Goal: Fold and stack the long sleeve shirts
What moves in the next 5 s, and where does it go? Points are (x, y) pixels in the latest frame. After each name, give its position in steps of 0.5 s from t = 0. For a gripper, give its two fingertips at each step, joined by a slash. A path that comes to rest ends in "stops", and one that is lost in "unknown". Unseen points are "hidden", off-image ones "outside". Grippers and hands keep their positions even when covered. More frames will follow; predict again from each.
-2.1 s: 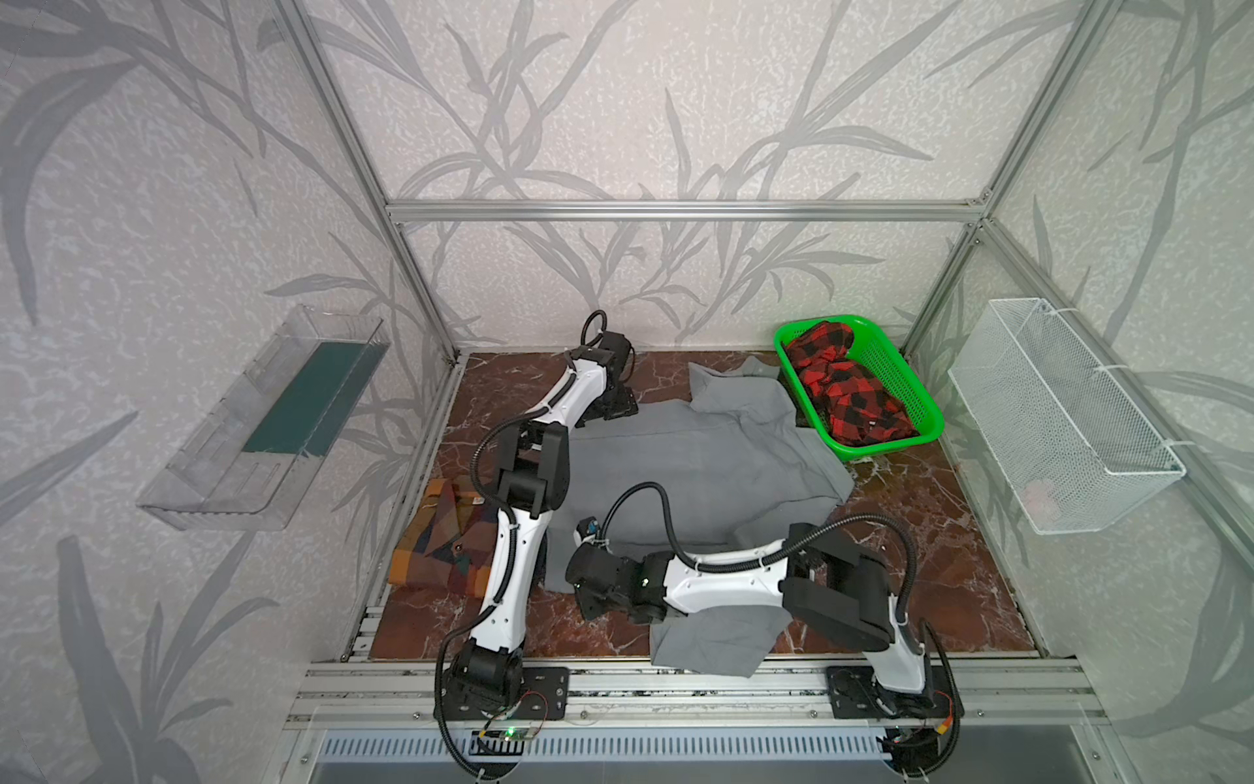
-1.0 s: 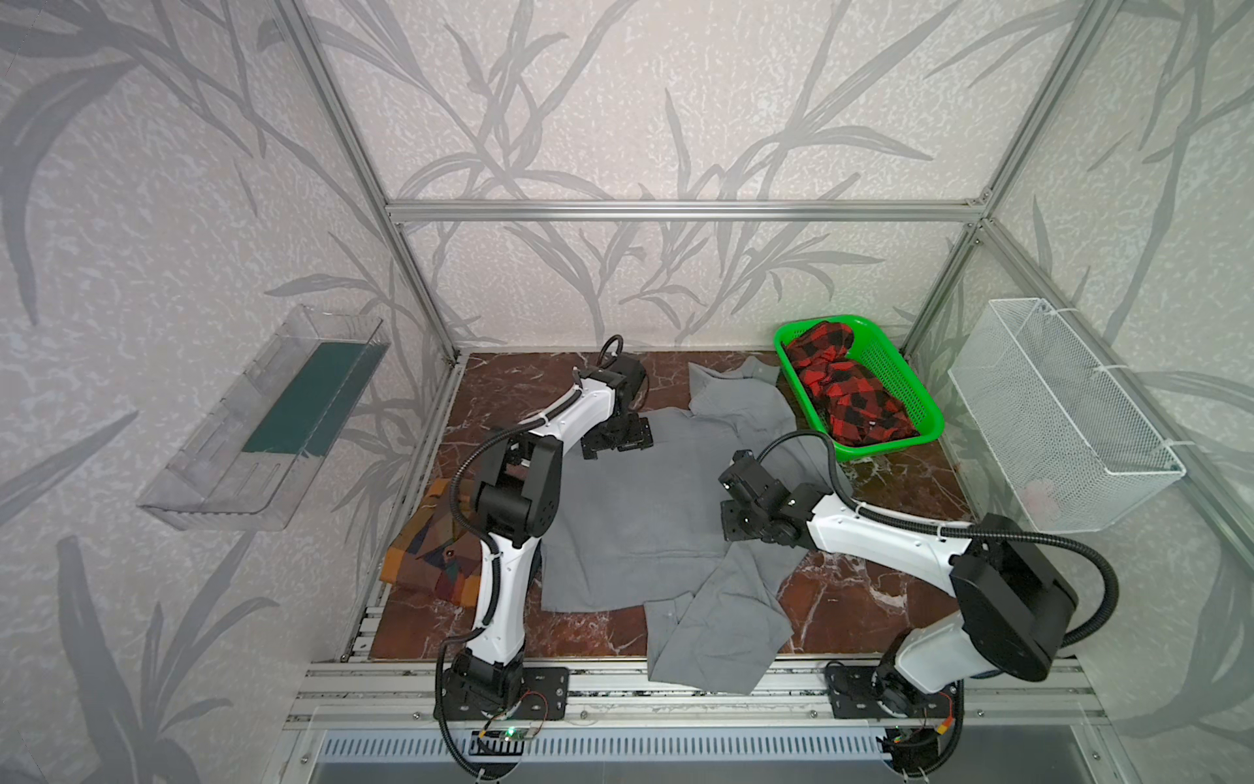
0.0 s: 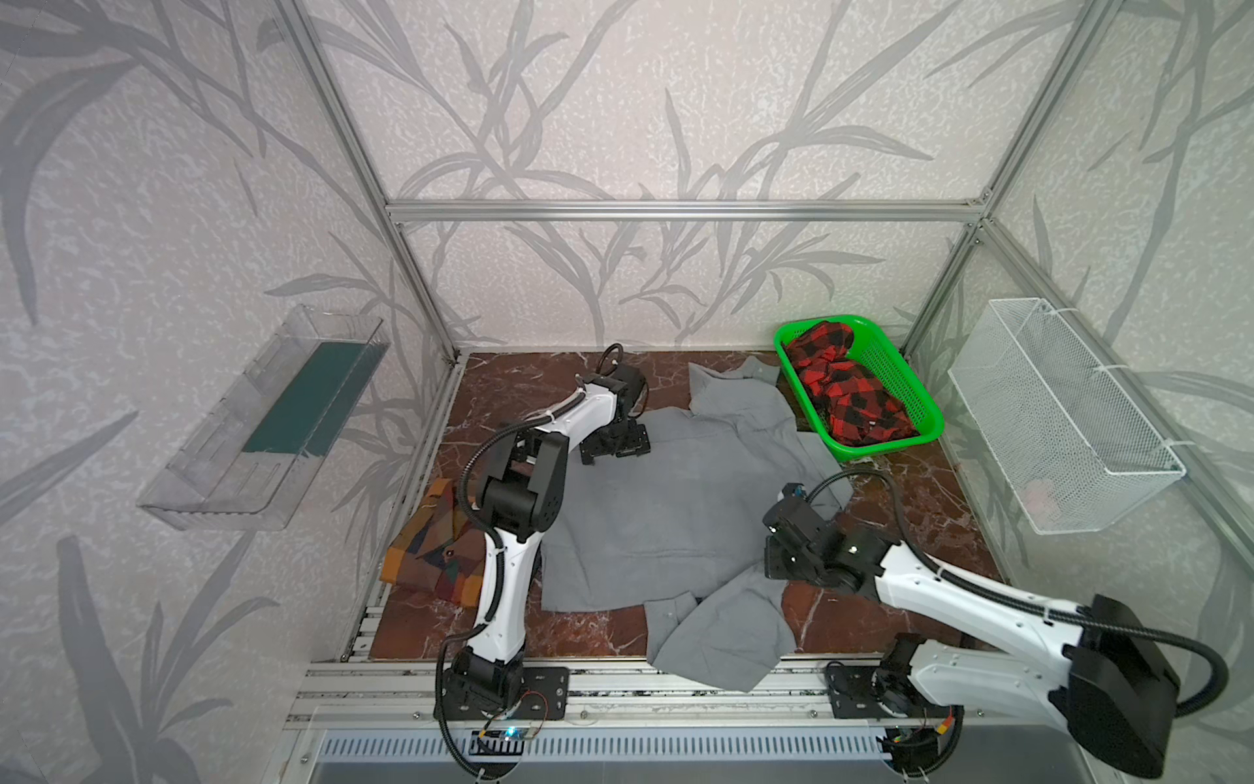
green plastic basket: (856, 386) (856, 386) (856, 386) (856, 386) (856, 386) (856, 386) (858, 386) (875, 385) (893, 382) stops
red and black plaid shirt: (848, 388) (848, 388) (848, 388) (848, 388) (848, 388) (848, 388) (850, 388) (864, 387) stops
robot's left gripper: (596, 462)/(637, 454) (596, 462)/(637, 454) (596, 462)/(637, 454) (583, 474)/(627, 461) (571, 533)/(616, 518) (566, 512)/(609, 496) (565, 496)/(606, 480) (564, 511)/(606, 492) (562, 500)/(606, 479) (532, 536)/(578, 507) (521, 579)/(566, 549)
robot's right gripper: (776, 554)/(777, 554) (825, 606)/(832, 608) (820, 573)/(839, 576) (800, 594)/(815, 596) (801, 577)/(820, 580) (783, 476)/(802, 480) (762, 391)/(777, 394) (781, 378)/(795, 382) (781, 378)/(801, 385) (735, 469)/(765, 463) (706, 629)/(734, 592)

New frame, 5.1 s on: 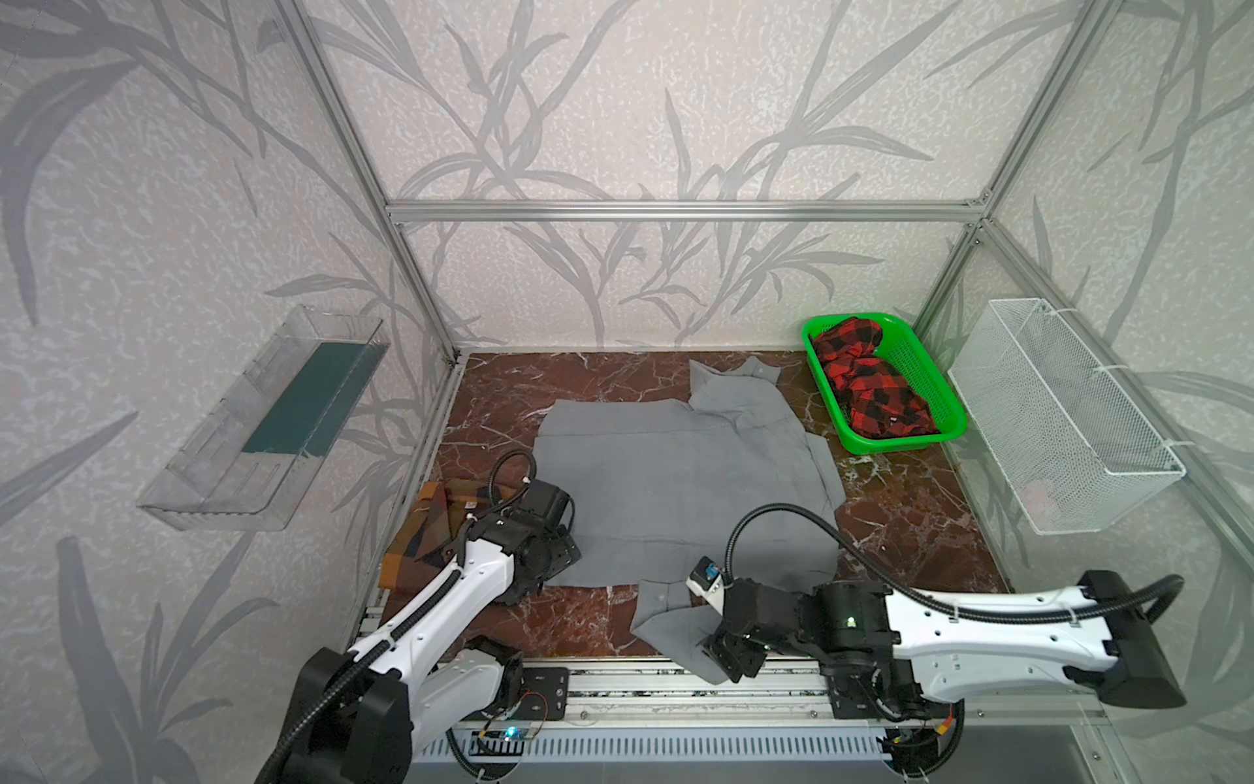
grey long sleeve shirt: (699, 506) (699, 506) (699, 504) (698, 502) (698, 502) (698, 501) (695, 495) (691, 490) (690, 484) (690, 474) (692, 466)
robot's left gripper: (521, 584)/(566, 555) (526, 595)/(563, 571) (526, 592)/(558, 572) (534, 579)/(555, 566) (539, 576)/(550, 569) (545, 575)/(547, 574) (543, 560)/(544, 559) (538, 556)/(540, 555) (541, 547)/(542, 546) (540, 532)/(541, 531) (542, 516)/(544, 515)
robot's right gripper: (699, 646)/(725, 605) (674, 678)/(697, 632) (671, 669)/(690, 631) (681, 661)/(691, 641) (696, 654)/(697, 653) (703, 644)/(704, 643) (732, 614)/(733, 613) (786, 569)/(787, 567) (817, 521)/(818, 519) (809, 459)/(810, 458) (789, 405)/(791, 405)

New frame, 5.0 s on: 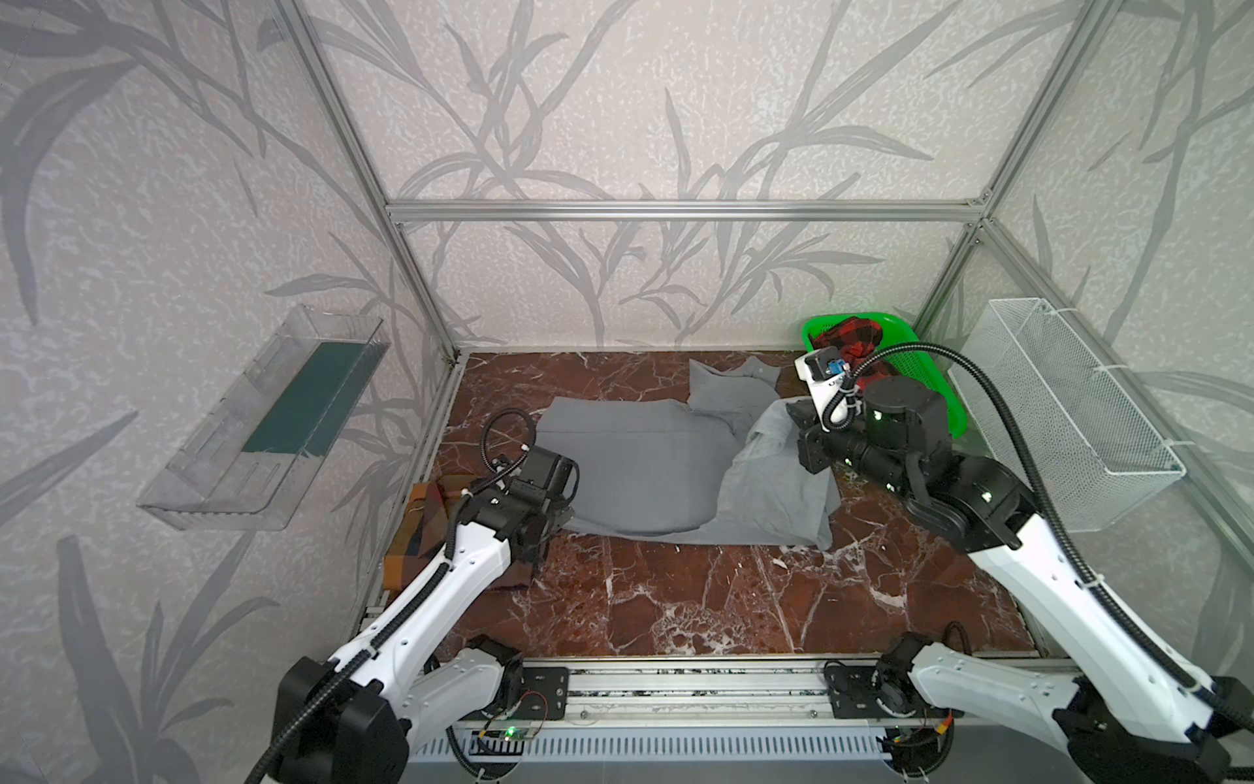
robot's left gripper: (542, 516)/(544, 515) (538, 508)/(539, 507) (539, 503)/(540, 502) (542, 493)/(544, 491) (517, 507)/(553, 480) (520, 492)/(563, 463) (537, 484)/(585, 466) (538, 481)/(589, 468) (530, 485)/(583, 475) stops
robot's right gripper: (789, 405)/(791, 405) (777, 380)/(779, 379) (761, 365)/(763, 364) (755, 362)/(757, 361) (751, 365)/(753, 365) (753, 391)/(754, 390) (755, 461)/(759, 461) (753, 478)/(786, 473) (726, 468)/(754, 461) (736, 477)/(752, 472) (747, 455)/(748, 455)

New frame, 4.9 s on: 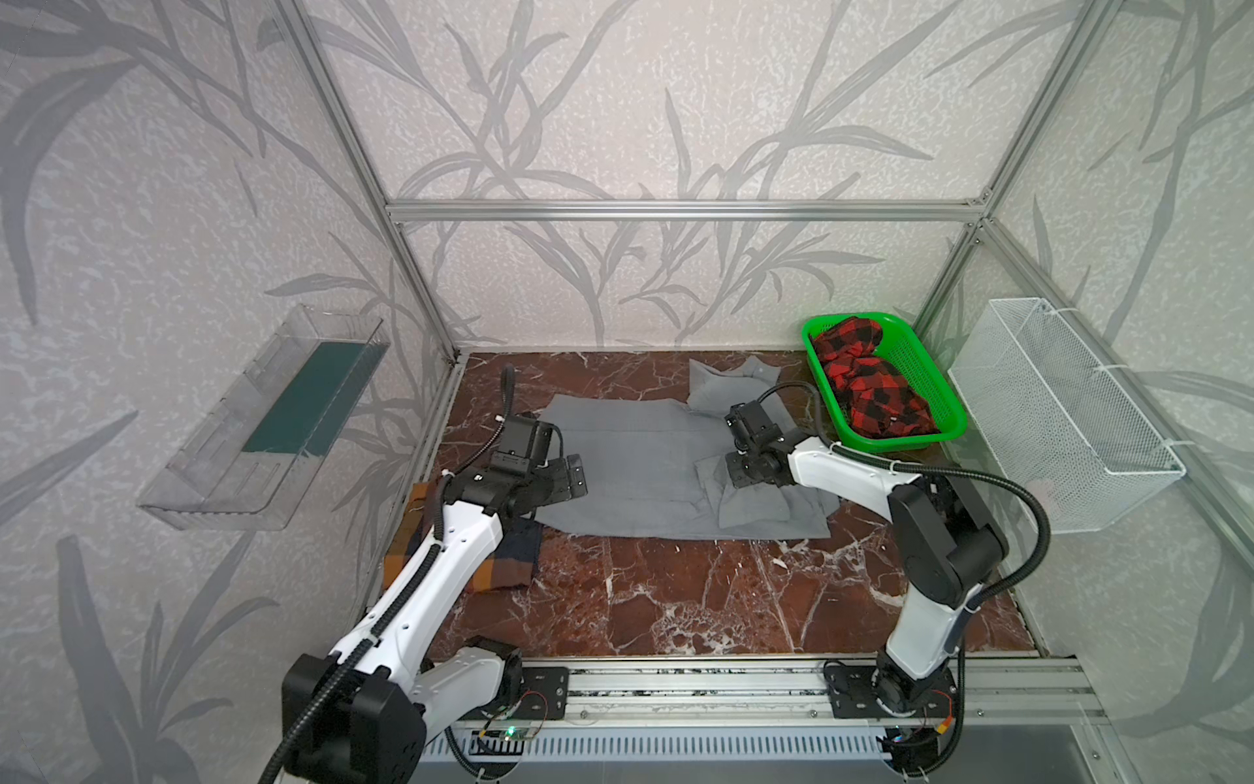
robot's left gripper: (527, 487)/(579, 475) (551, 474)/(598, 465) (619, 412)/(661, 425) (690, 407)/(726, 429) (703, 415)/(721, 426) (693, 416)/(722, 429) (708, 417)/(724, 417) (716, 407)/(724, 405) (716, 421)/(721, 420) (714, 423)/(715, 423) (685, 443)/(686, 444)
robot's right gripper: (746, 466)/(747, 465) (746, 420)/(747, 420) (736, 416)/(738, 415) (727, 432)/(729, 432) (729, 434)/(730, 433) (730, 436)/(732, 435) (730, 435)/(732, 434) (731, 432)/(732, 431) (730, 432)/(731, 431) (735, 427)/(749, 419) (760, 414)/(777, 410)

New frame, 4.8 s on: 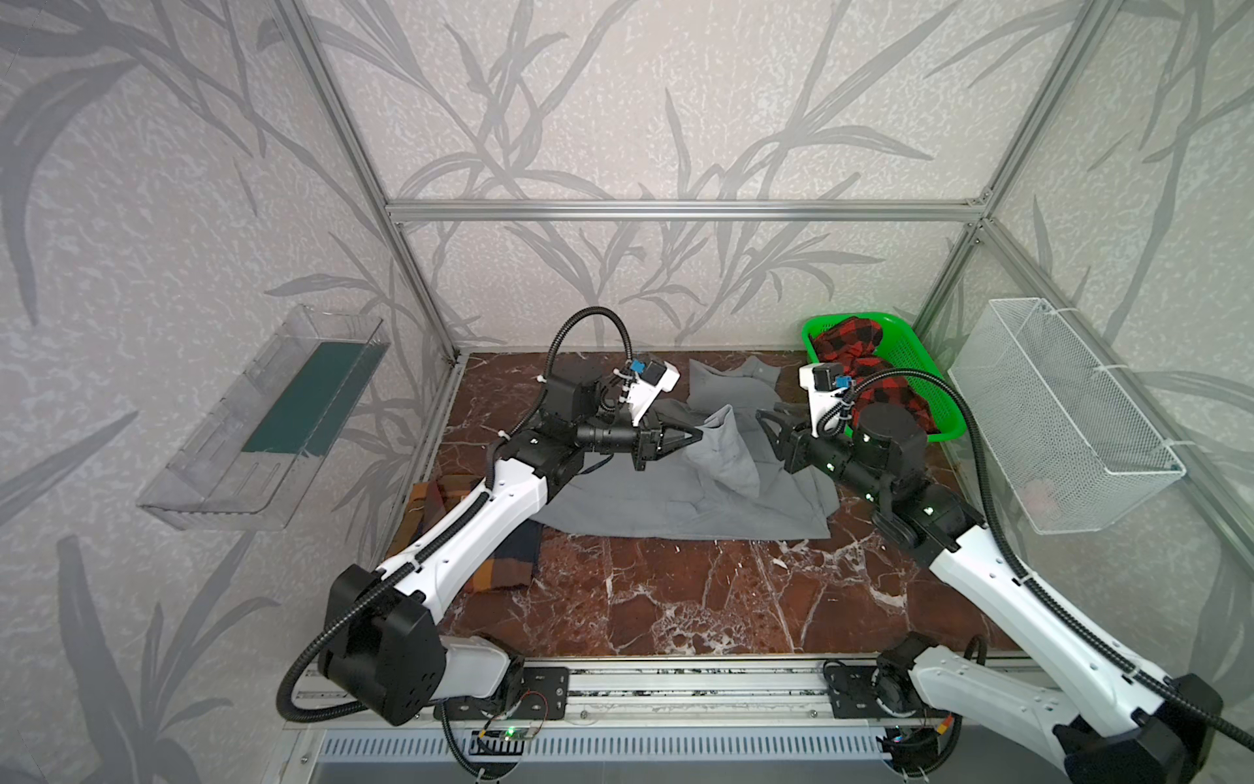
robot's left gripper: (700, 435)/(701, 436) (660, 456)/(660, 457) (625, 425)/(626, 427) (608, 416)/(609, 417) (600, 414)/(601, 415) (596, 410)/(597, 411) (588, 407)/(597, 414) (544, 382)/(579, 393) (480, 440)/(535, 424) (471, 461)/(527, 442) (467, 463)/(524, 444)
robot's right gripper: (758, 412)/(775, 406) (744, 434)/(758, 433) (739, 450)/(752, 450) (743, 455)/(757, 455) (731, 475)/(743, 475) (711, 490)/(723, 489) (705, 494)/(717, 493) (683, 490)/(694, 488) (646, 489)/(657, 487) (629, 484)/(641, 483) (594, 488)/(606, 484)

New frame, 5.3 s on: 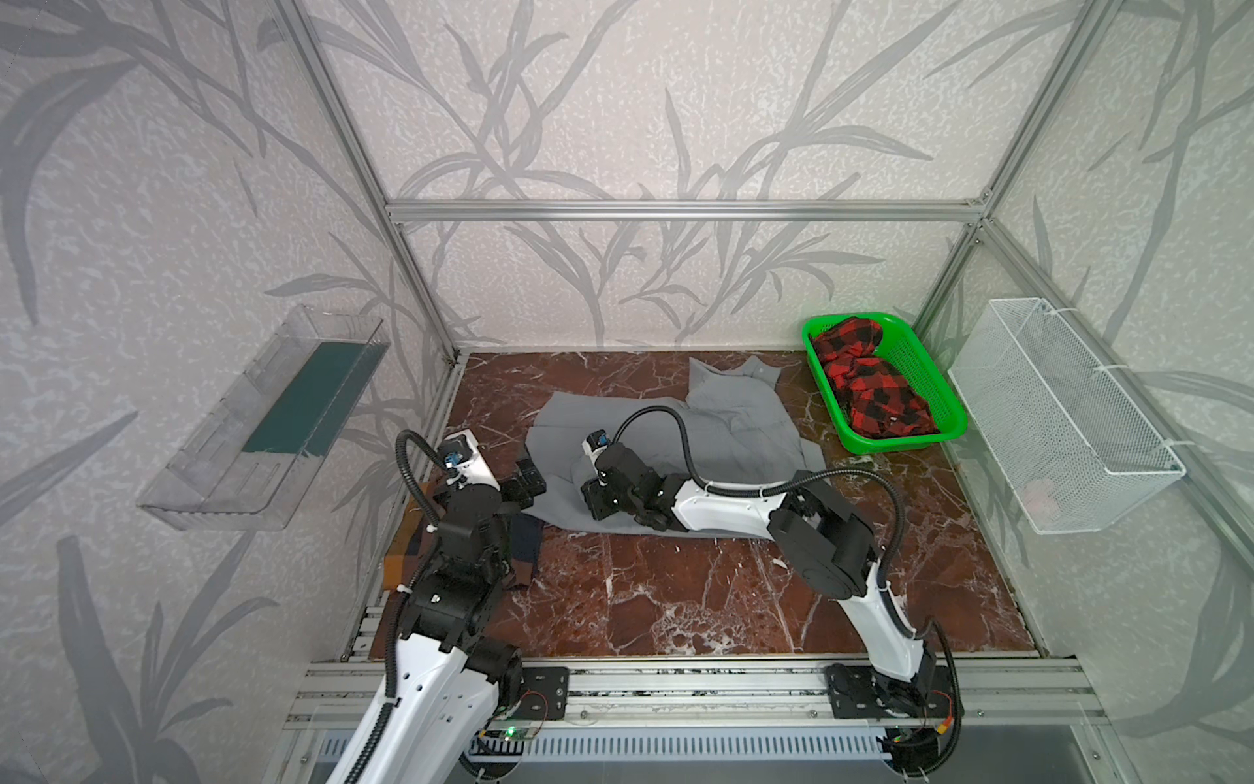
robot's left gripper: (467, 464)/(524, 444) (468, 463)/(526, 445) (468, 463)/(526, 445) (469, 463)/(526, 445) (485, 458)/(542, 446) (518, 447)/(571, 435) (525, 460)/(575, 444) (536, 473)/(584, 455) (553, 486)/(600, 468) (562, 497)/(607, 479) (586, 518)/(631, 502)
robot's right gripper: (580, 491)/(594, 484) (602, 490)/(622, 482) (592, 476)/(608, 471) (562, 480)/(580, 471) (655, 453)/(671, 450) (707, 508)/(721, 503) (736, 520)/(748, 518) (772, 555)/(785, 554) (746, 495)/(758, 494) (752, 506)/(770, 508) (772, 512)/(788, 515)

